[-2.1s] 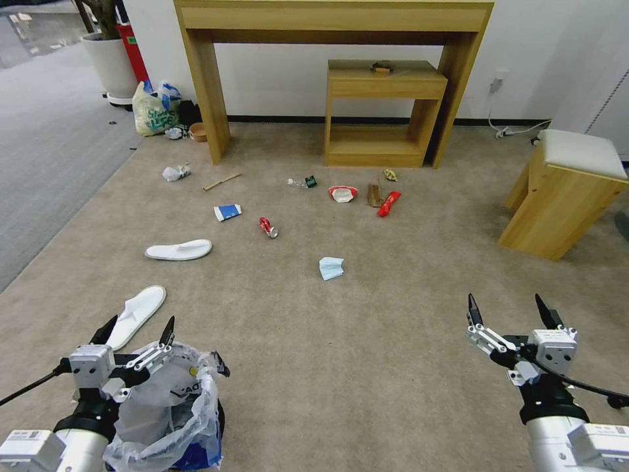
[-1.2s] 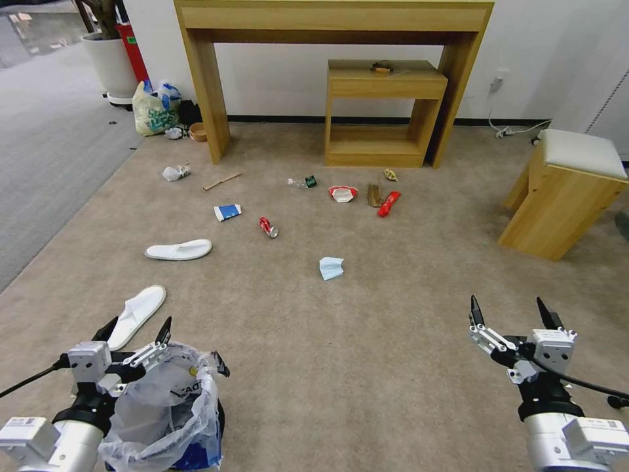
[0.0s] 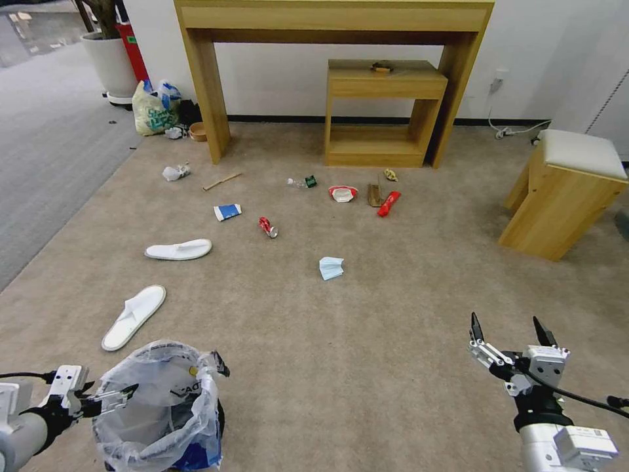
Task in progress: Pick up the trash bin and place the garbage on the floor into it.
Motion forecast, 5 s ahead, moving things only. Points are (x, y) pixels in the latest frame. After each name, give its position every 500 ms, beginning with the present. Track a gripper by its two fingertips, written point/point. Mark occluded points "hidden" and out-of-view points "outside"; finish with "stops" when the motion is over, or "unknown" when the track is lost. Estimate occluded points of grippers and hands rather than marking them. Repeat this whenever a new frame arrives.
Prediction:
trash bin with plastic liner: (160, 408) (160, 408) (160, 408) (160, 408) (160, 408) (160, 404) (158, 395) (181, 360) (185, 364) (188, 368) (191, 373)
white slipper: (134, 318) (134, 318) (134, 318) (134, 318) (134, 318) (134, 318) (134, 318) (134, 318) (168, 316) (202, 315) (240, 315)
white slipper: (179, 250) (179, 250) (179, 250) (179, 250) (179, 250) (179, 250) (179, 250) (179, 250) (208, 249) (236, 249) (266, 249)
robot's left gripper: (91, 389)/(137, 390) (89, 391)/(134, 390) (92, 388)/(130, 386) (91, 392)/(135, 392) (107, 395)/(130, 395) (121, 396)/(122, 396) (119, 373)/(120, 373) (135, 343)/(136, 343) (141, 346)/(141, 346) (144, 350)/(144, 350) (145, 353)/(146, 353)
robot's right gripper: (537, 320)/(474, 315) (537, 323)/(475, 318) (540, 324)/(478, 318) (545, 325)/(482, 317) (546, 325)/(483, 317) (549, 326)/(486, 317) (552, 326)/(488, 316) (549, 314)/(485, 306) stops

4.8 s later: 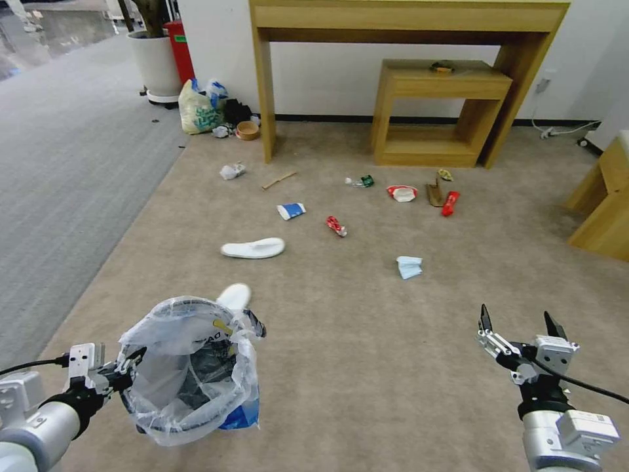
trash bin with plastic liner: (191, 371) (193, 376) (194, 379) (189, 375) (181, 366) stops
white slipper: (223, 315) (265, 315) (291, 321) (295, 333) (293, 347) (292, 355) stops
white slipper: (254, 249) (286, 249) (308, 252) (313, 260) (312, 268) (311, 273) stops
robot's left gripper: (144, 351)/(145, 351) (146, 356)/(146, 356) (147, 359)/(147, 359) (148, 361)/(148, 361) (129, 349)/(130, 349) (131, 348)/(131, 348) (128, 348)/(128, 348) (128, 347)/(128, 347) (129, 349)/(129, 349) stops
robot's right gripper: (548, 315)/(484, 307) (546, 315)/(483, 307) (543, 314)/(481, 307) (540, 312)/(478, 305) (528, 310)/(470, 305) (461, 292)/(419, 290) (375, 298)/(342, 302) (333, 312)/(302, 318) (317, 325)/(286, 326) (304, 333)/(275, 334) (305, 337)/(285, 337)

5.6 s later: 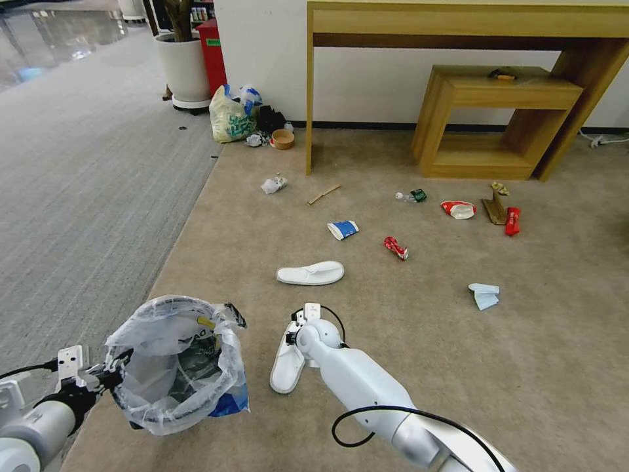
trash bin with plastic liner: (178, 366) (178, 366) (180, 363) (185, 366) (191, 370) stops
white slipper: (293, 353) (297, 346) (312, 285) (258, 202) (161, 234) (128, 301) (144, 321) (153, 324) (173, 347) (184, 367) (186, 376)
robot's left gripper: (131, 353)/(131, 353) (132, 353)/(132, 353) (133, 350)/(133, 349) (139, 349)/(139, 349) (148, 351)/(148, 351) stops
robot's right gripper: (297, 337)/(294, 337) (304, 330)/(303, 330) (314, 278)/(314, 278) (267, 197)/(267, 197) (168, 229)/(168, 230) (134, 300)/(134, 300) (151, 319)/(150, 319) (155, 323)/(154, 324) (168, 304)/(147, 329) (182, 284)/(143, 327) (277, 228)/(238, 246)

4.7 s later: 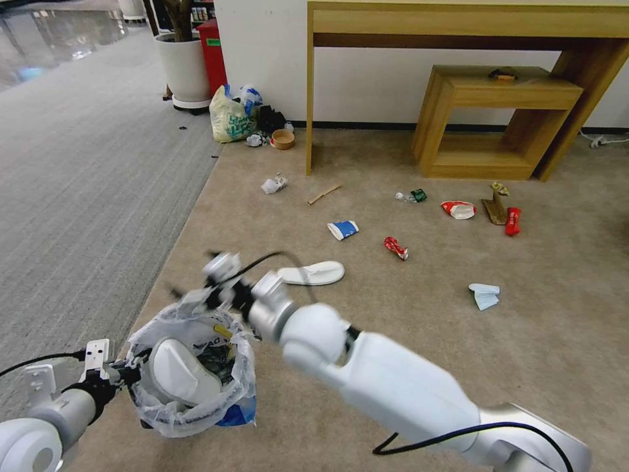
white slipper: (311, 273) (311, 273) (310, 278) (310, 292) (310, 312) (310, 329) (310, 338) (310, 343) stops
robot's right gripper: (212, 250)/(171, 282) (334, 239)/(297, 250) (431, 262)/(393, 268) (429, 273)/(391, 278) (414, 279)/(377, 285) (412, 282)/(376, 288) (385, 283)/(355, 297) (333, 304)/(316, 328) (335, 328)/(323, 355) (331, 332)/(322, 353) (328, 335)/(320, 352)

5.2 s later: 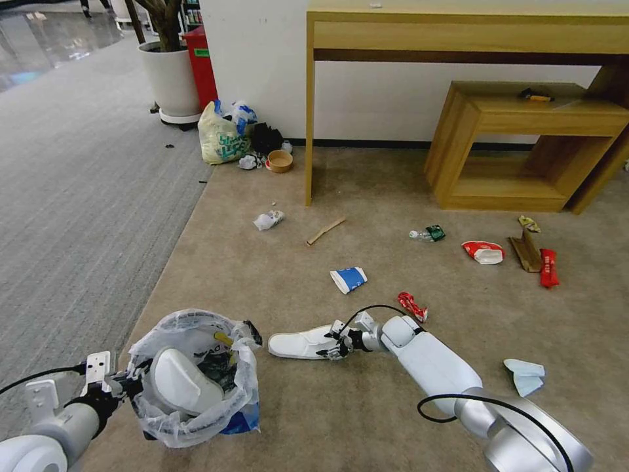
trash bin with plastic liner: (195, 379) (195, 378) (195, 378) (200, 377) (206, 377) (212, 376) (214, 375) (216, 375) (214, 375) stops
white slipper: (186, 382) (186, 382) (186, 382) (191, 381) (198, 380) (204, 380) (206, 379) (208, 379) (205, 379) (201, 379) (199, 379)
white slipper: (310, 343) (309, 336) (309, 328) (261, 309) (200, 286) (144, 281) (139, 314) (155, 324) (181, 343) (207, 366) (224, 380)
robot's left gripper: (151, 363)/(151, 363) (151, 363)/(151, 363) (151, 362)/(151, 362) (153, 360)/(153, 360) (161, 361)/(161, 361) (169, 358)/(169, 358) (170, 357)/(170, 357) (172, 357)/(173, 357) (171, 357)/(171, 357) (169, 356)/(169, 356) (165, 358)/(165, 358)
robot's right gripper: (327, 336)/(319, 353) (323, 343)/(321, 346) (321, 336)/(321, 337) (315, 278)/(314, 279) (253, 239)/(253, 239) (176, 294)/(176, 295) (171, 329)/(171, 329) (181, 339)/(181, 339) (190, 336)/(179, 350) (202, 329)/(176, 366) (235, 280)/(201, 314)

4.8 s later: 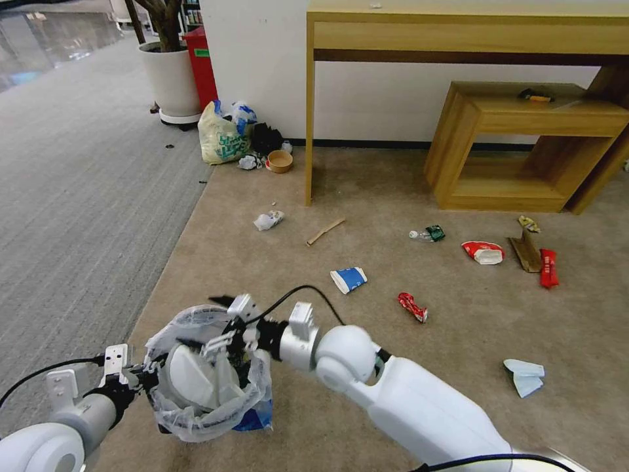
trash bin with plastic liner: (208, 374) (211, 377) (214, 380) (216, 383) (219, 386) (218, 389) stops
white slipper: (199, 379) (201, 380) (203, 382) (205, 385) (207, 387) (207, 391) (206, 394) stops
white slipper: (223, 380) (225, 382) (228, 384) (230, 387) (233, 390) (233, 393) stops
robot's left gripper: (166, 357)/(166, 357) (165, 357)/(166, 357) (169, 359)/(169, 359) (172, 362)/(172, 362) (175, 364)/(176, 364) (176, 364)/(176, 364) (173, 368)/(173, 368) stops
robot's right gripper: (211, 300)/(179, 341) (319, 269)/(287, 289) (386, 285)/(353, 299) (404, 292)/(370, 305) (413, 293)/(379, 306) (417, 295)/(383, 308) (425, 295)/(390, 308) (437, 305)/(402, 317) (439, 338)/(406, 348) (410, 357)/(381, 368) (399, 359)/(377, 368)

